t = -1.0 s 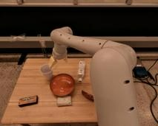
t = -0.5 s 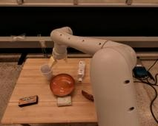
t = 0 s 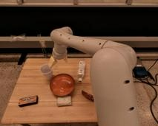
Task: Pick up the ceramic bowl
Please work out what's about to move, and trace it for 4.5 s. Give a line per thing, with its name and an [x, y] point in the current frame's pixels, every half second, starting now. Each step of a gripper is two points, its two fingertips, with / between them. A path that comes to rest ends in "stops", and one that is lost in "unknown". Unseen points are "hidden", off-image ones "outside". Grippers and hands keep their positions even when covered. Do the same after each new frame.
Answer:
red-brown ceramic bowl: [62, 85] [62, 85] [62, 85] [62, 85] [62, 85] [62, 85] [62, 85] [62, 85] [61, 84] [59, 84]
robot's right gripper: [49, 68]/[64, 62] [49, 68]/[64, 62] [49, 68]/[64, 62] [50, 70]/[64, 63] [57, 76]/[70, 70] [58, 80]/[71, 74] [60, 81]/[72, 77] [62, 83]/[71, 79] [67, 82]/[68, 82] [69, 78]/[69, 77]

